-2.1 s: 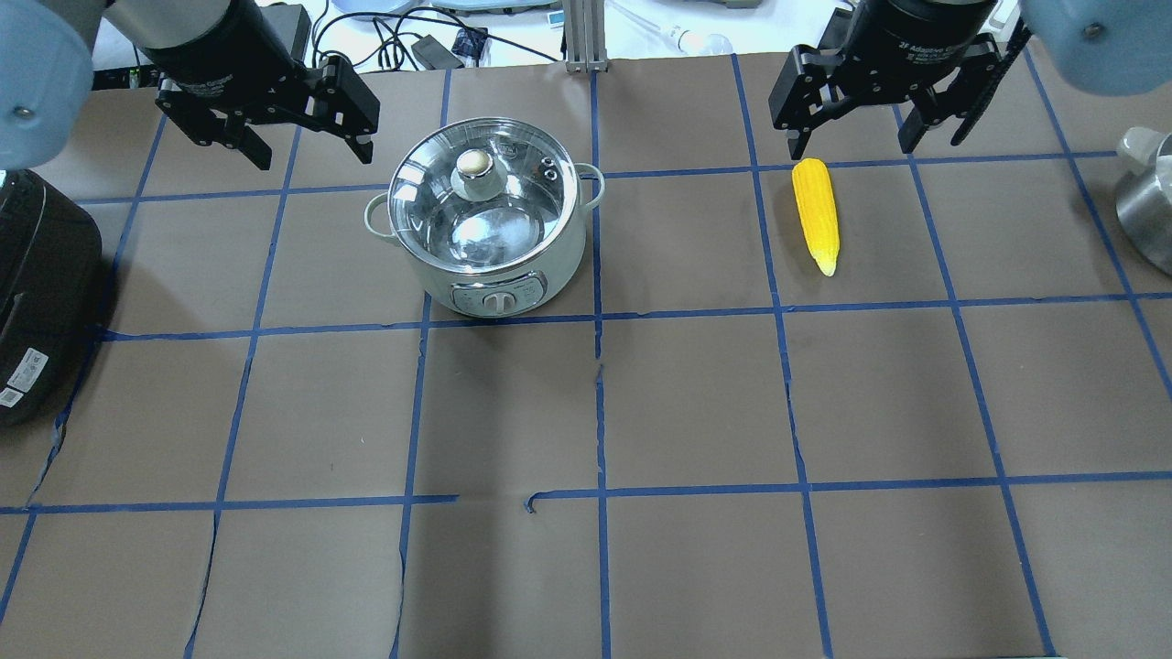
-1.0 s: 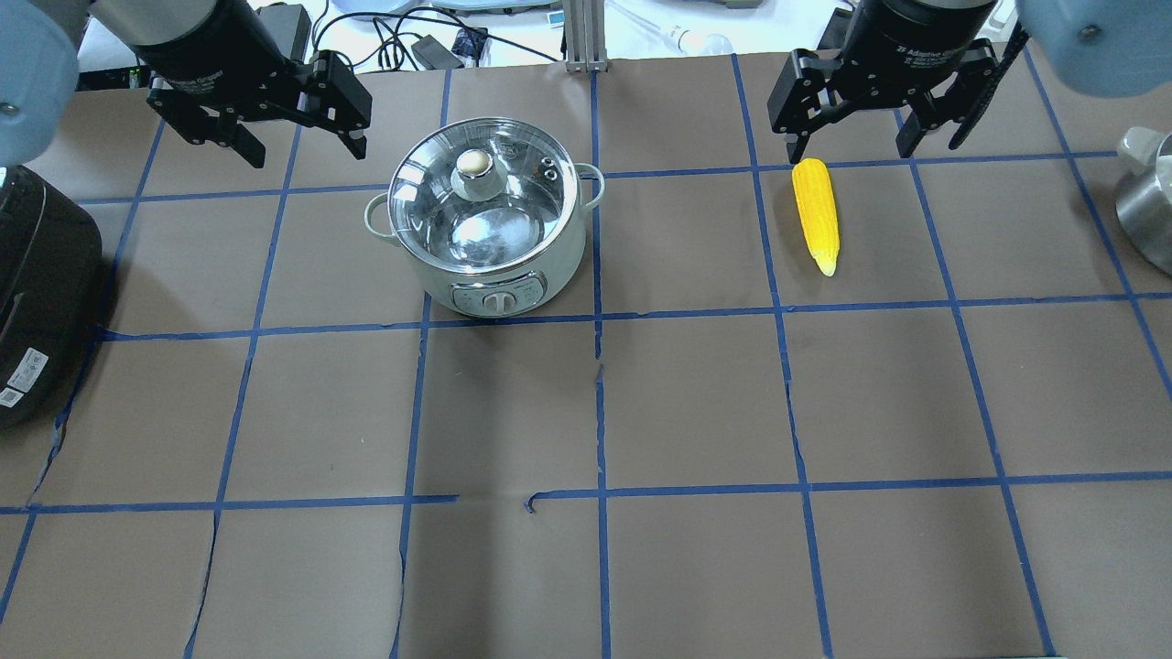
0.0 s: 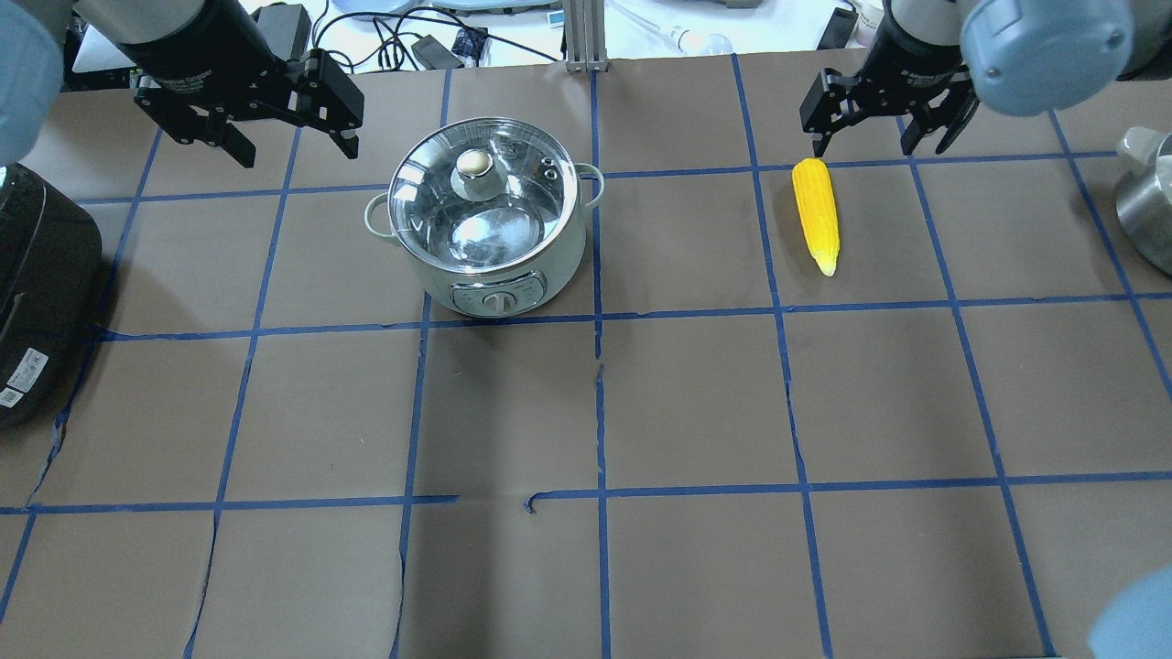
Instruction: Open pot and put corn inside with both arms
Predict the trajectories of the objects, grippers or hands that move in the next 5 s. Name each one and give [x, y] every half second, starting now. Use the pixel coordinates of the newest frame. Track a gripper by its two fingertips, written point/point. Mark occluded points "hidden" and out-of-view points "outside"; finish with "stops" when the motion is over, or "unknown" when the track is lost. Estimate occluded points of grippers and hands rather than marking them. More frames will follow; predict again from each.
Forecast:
yellow corn cob: [817, 216] [817, 216] [817, 216] [817, 216] [817, 216] [817, 216] [817, 215] [819, 214] [814, 186] [786, 161] [763, 158]
robot's left gripper: [257, 160]/[351, 151] [258, 156]/[352, 147] [259, 155]/[353, 146] [259, 156]/[352, 147] [259, 158]/[352, 149] [261, 159]/[353, 150] [261, 160]/[354, 151] [280, 168]/[369, 159] [365, 150]/[443, 138] [427, 136]/[499, 126] [432, 154]/[501, 148]
robot's right gripper: [820, 150]/[900, 148] [809, 171]/[875, 170] [802, 186]/[863, 186] [789, 184]/[848, 185] [784, 196]/[842, 195] [788, 202]/[836, 200] [797, 199]/[836, 196] [806, 194]/[829, 192] [800, 162]/[819, 161] [774, 135]/[795, 133] [745, 131]/[766, 128]

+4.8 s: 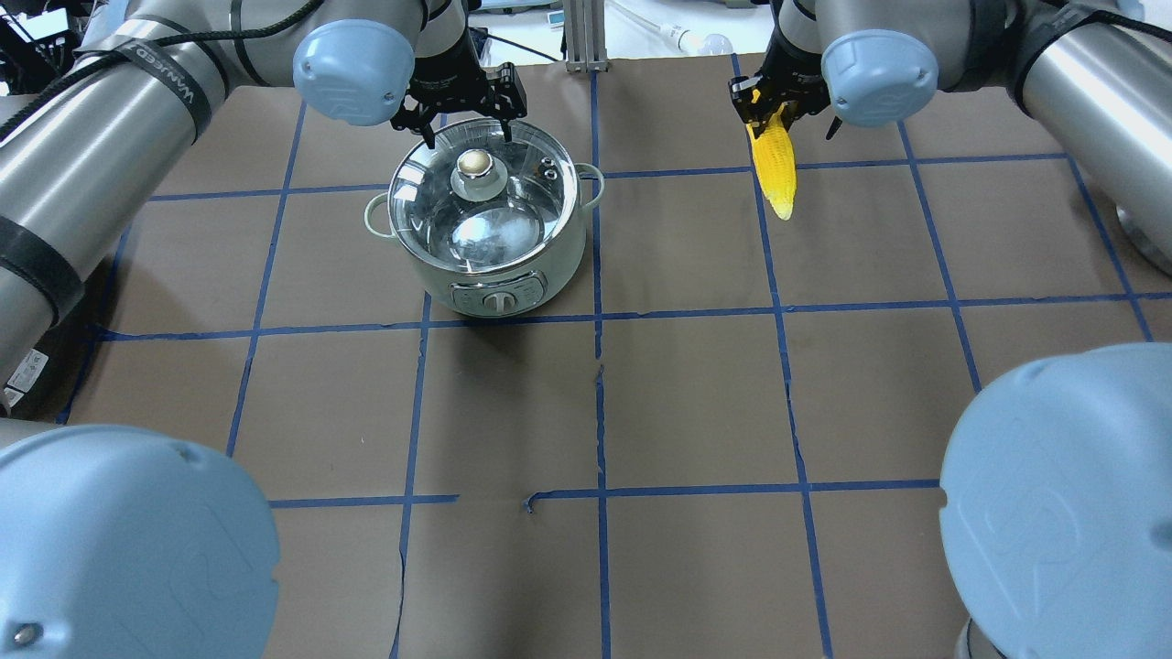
yellow corn cob: [773, 157] [752, 158] [732, 159] [727, 158] [699, 158] [602, 158] [516, 162] [487, 177] [469, 195] [495, 217] [491, 217]
glass pot lid: [483, 194] [483, 194] [483, 193] [471, 178] [430, 162] [345, 163] [290, 180] [275, 195] [259, 208] [248, 225] [246, 266]
robot's left gripper: [434, 143]/[504, 135] [433, 169]/[501, 164] [441, 172]/[500, 167] [454, 171]/[492, 168] [405, 132]/[445, 128] [317, 134]/[357, 130] [251, 158]/[289, 155] [249, 176]/[286, 174] [234, 178]/[270, 177] [223, 197]/[255, 201] [223, 241]/[253, 245]
robot's right gripper: [759, 131]/[780, 129] [731, 130]/[752, 127] [718, 128]/[740, 125] [715, 129]/[738, 127] [692, 122]/[717, 120] [589, 120]/[616, 122] [488, 123]/[515, 126] [458, 144]/[491, 147] [449, 152]/[489, 157] [426, 143]/[499, 152] [504, 124]/[584, 122]

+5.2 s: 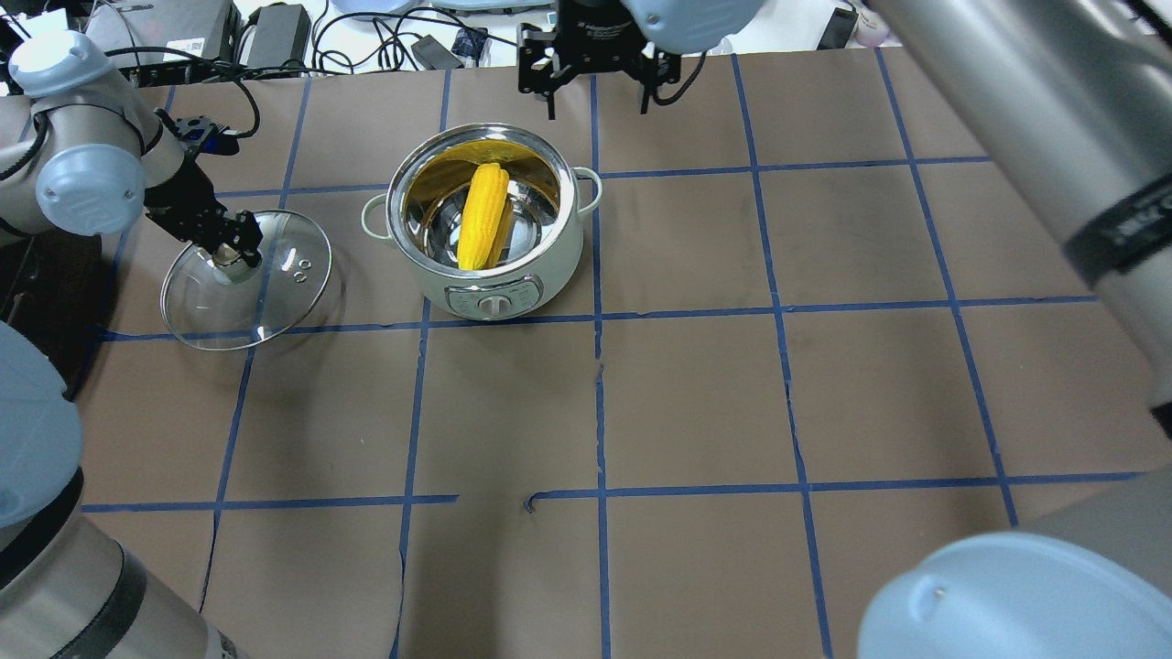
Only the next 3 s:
robot's left gripper: [225, 256]/[255, 260] [229, 272]/[259, 276] [201, 244]/[259, 251] [193, 171]/[261, 177] [190, 158]/[271, 158] [209, 164]/[293, 159] [265, 164]/[355, 157]
robot's right gripper: [561, 112]/[645, 107] [710, 138]/[805, 126] [754, 153]/[848, 136] [773, 148]/[867, 133] [790, 142]/[887, 126] [814, 134]/[912, 121] [817, 134]/[914, 121]

